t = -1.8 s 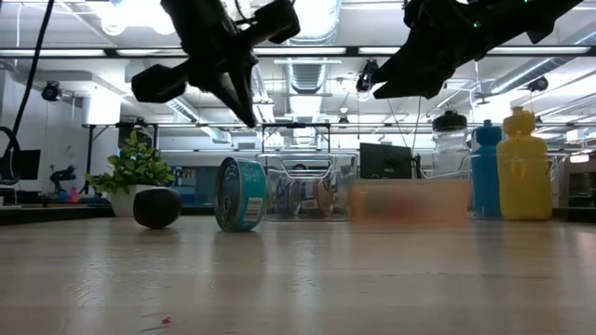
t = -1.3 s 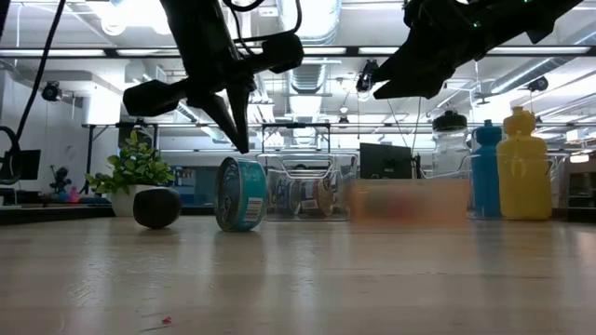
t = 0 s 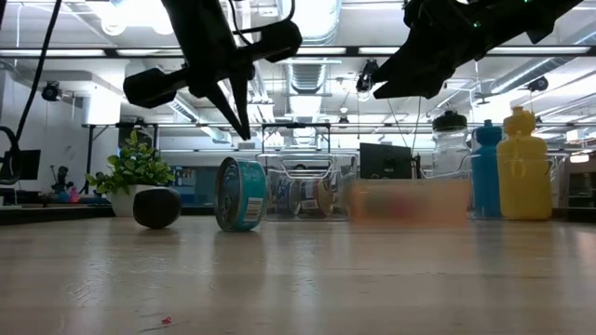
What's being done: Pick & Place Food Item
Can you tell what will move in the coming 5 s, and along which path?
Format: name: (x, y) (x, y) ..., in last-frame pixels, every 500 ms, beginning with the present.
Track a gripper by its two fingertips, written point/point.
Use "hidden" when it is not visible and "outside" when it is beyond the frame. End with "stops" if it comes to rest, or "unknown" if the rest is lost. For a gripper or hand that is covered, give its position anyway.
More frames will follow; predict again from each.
teal food can: (241, 195) (241, 195) (241, 195) (241, 195) (241, 195) (241, 195) (241, 195) (234, 195) stops
robot's left gripper: (247, 140)/(247, 140) (243, 143)/(254, 138) (225, 161)/(263, 146) (222, 162)/(266, 144) (224, 161)/(264, 146) (229, 159)/(271, 141) (219, 177)/(263, 165) (201, 188)/(248, 179) (199, 200)/(247, 193) (204, 200)/(252, 192) (218, 198)/(251, 191)

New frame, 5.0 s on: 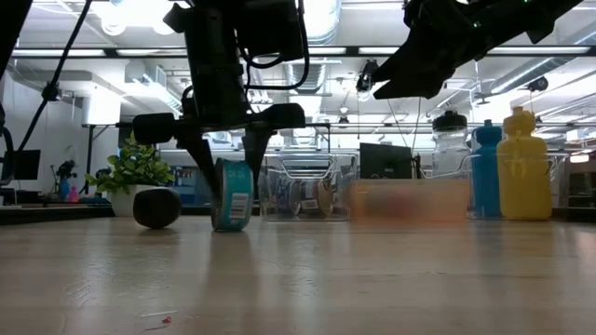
teal food can: (232, 195) (235, 194) (235, 193) (232, 194) (232, 195) (232, 195) (231, 195) (230, 195) (230, 195) (232, 195) (233, 147)
robot's left gripper: (218, 198)/(251, 191) (221, 198)/(247, 193) (223, 197)/(246, 193) (222, 197)/(245, 194) (226, 195)/(246, 193) (225, 196)/(245, 194) (226, 196)/(246, 194) (223, 196)/(243, 194) (223, 196)/(242, 194) (225, 197)/(244, 195) (227, 159)/(243, 155)

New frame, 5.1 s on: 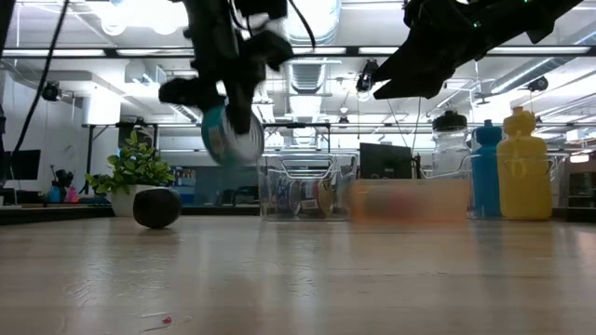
teal food can: (233, 135) (258, 97) (275, 103) (287, 139) (299, 174) (298, 189) (296, 194) stops
robot's left gripper: (227, 142)/(243, 137) (235, 96)/(247, 88) (287, 107)/(294, 103) (295, 155)/(303, 154) (296, 173)/(303, 173) (298, 185)/(306, 185) (296, 185)/(308, 185) (299, 181)/(314, 181) (299, 180)/(317, 180) (300, 169)/(318, 168) (280, 121)/(294, 116)

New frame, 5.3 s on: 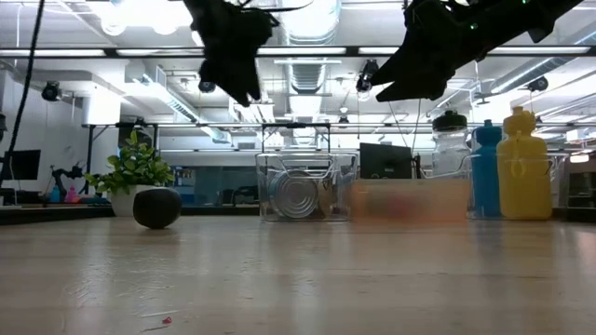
dark avocado: (157, 207) (157, 207) (157, 207) (157, 207) (163, 207) (198, 206) (203, 204) (209, 207) (222, 207) (228, 208) (232, 208)
robot's left gripper: (248, 107)/(258, 100) (188, 138)/(185, 131) (157, 175)/(147, 174) (152, 175)/(141, 177) (139, 200)/(128, 205) (181, 194)/(174, 199) (182, 190)/(179, 198) (202, 192)/(202, 200) (209, 196)/(208, 201) (220, 198)/(220, 203) (216, 202)/(215, 206)

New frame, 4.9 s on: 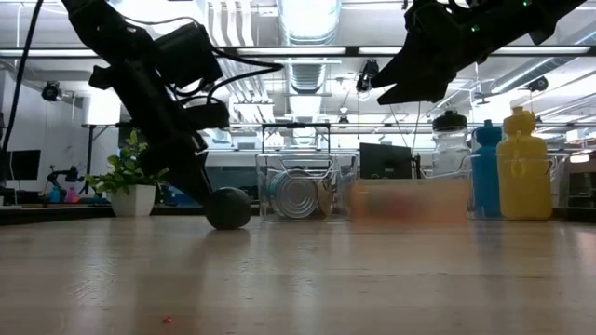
dark avocado: (228, 208) (247, 207) (273, 208) (302, 210) (311, 210) (311, 210) (311, 210) (311, 210) (317, 210) (322, 210) (324, 210)
robot's left gripper: (213, 203)/(212, 208) (228, 193)/(228, 195) (255, 192)/(256, 194) (297, 203)/(300, 205) (311, 180)/(314, 183) (275, 145)/(276, 145) (246, 113)/(247, 110) (245, 108)/(247, 104) (246, 107)/(247, 103) stops
robot's right gripper: (372, 86)/(378, 102) (372, 86)/(378, 101) (371, 85)/(378, 102) (371, 85)/(377, 101) (371, 84)/(378, 102) (372, 86)/(376, 99) (366, 103)/(361, 117) (334, 141)/(328, 149) (302, 190)/(298, 189) (305, 196)/(301, 194) (311, 203)/(306, 199)

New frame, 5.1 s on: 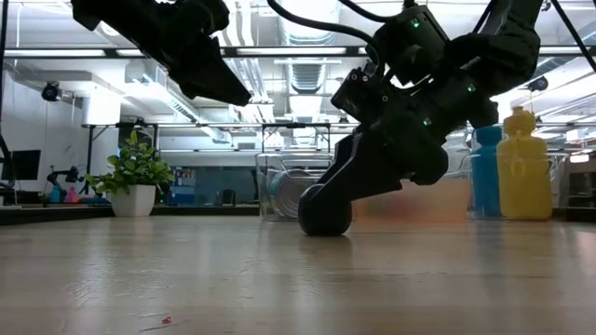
dark avocado: (325, 210) (326, 210) (327, 210) (328, 210) (328, 210) (327, 204) (332, 164) (356, 116) (378, 131) (393, 152) (395, 171)
robot's left gripper: (248, 104)/(249, 99) (250, 100)/(252, 95) (250, 99)/(252, 94) (250, 99)/(252, 94) (251, 99)/(252, 94) (252, 97)/(253, 92) (252, 97)/(254, 91) (253, 94)/(254, 88) (253, 91)/(254, 85) stops
robot's right gripper: (311, 203)/(306, 199) (313, 205)/(307, 201) (315, 207)/(308, 202) (316, 208)/(309, 204) (317, 210)/(311, 205) (315, 207)/(310, 203) (319, 161)/(313, 163) (346, 100)/(343, 106) (367, 107)/(378, 109) (378, 150)/(392, 151) (383, 169)/(397, 168)

